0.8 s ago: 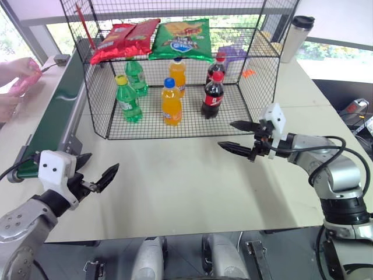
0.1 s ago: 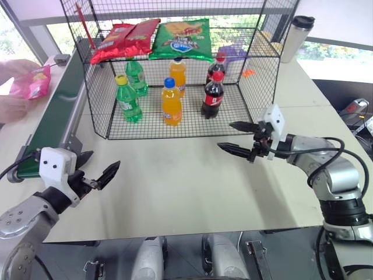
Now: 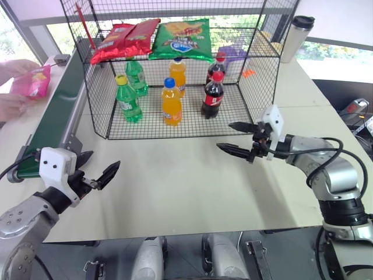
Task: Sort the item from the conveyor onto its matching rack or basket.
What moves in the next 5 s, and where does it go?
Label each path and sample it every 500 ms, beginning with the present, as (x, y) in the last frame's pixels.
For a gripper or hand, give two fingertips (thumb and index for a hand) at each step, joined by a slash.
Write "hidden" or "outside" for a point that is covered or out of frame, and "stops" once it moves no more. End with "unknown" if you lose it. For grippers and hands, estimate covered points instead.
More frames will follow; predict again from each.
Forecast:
pink chip bag: (30, 83) (48, 67) (65, 51) (75, 59) (68, 78) (60, 97) (51, 120) (47, 125) (37, 108) (39, 71) (86, 46)
left gripper: (93, 151)/(121, 161) (92, 149)/(120, 159) (91, 147)/(119, 157) (92, 149)/(119, 158) (55, 145)/(74, 150) (25, 136)/(35, 149) (29, 129)/(36, 147) (42, 136)/(44, 143) (34, 116)/(36, 121) outside (58, 22)/(56, 29)
right gripper: (228, 125)/(216, 144) (226, 124)/(214, 143) (225, 123)/(212, 142) (224, 122)/(211, 141) (207, 115)/(197, 134) (189, 113)/(180, 137) (187, 115)/(178, 141) (190, 114)/(180, 139) (193, 111)/(183, 136) (200, 99)/(190, 120) (198, 86)/(190, 105)
hand on the left: (30, 99)/(33, 103) (42, 82)/(44, 86) (55, 66)/(55, 70) outside outside outside outside outside outside outside outside
hand on the right: (28, 72)/(40, 66) (44, 56)/(53, 51) (61, 39)/(66, 36) (48, 36)/(52, 29) outside outside outside outside outside outside outside

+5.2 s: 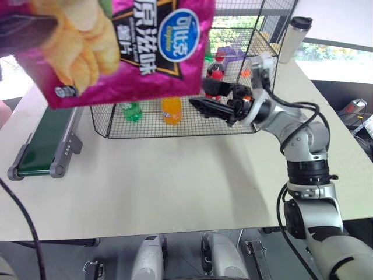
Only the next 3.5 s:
pink chip bag: (114, 42) (154, 52) (166, 79) (169, 80) (273, 45) (270, 28) (241, 27) (228, 35)
left gripper: (58, 22)/(56, 29) (110, 47)/(107, 51) (132, 70)/(128, 71) (131, 85)/(124, 72) (115, 78)/(124, 85) (138, 87)/(153, 96) (146, 93)/(161, 103) (145, 98)/(161, 107)
right gripper: (195, 81)/(188, 100) (204, 75)/(196, 100) (194, 98)/(191, 104) (194, 96)/(190, 101) (276, 59)/(273, 59) (274, 39)/(275, 32) (251, 36)/(254, 29) (243, 41)/(256, 11)

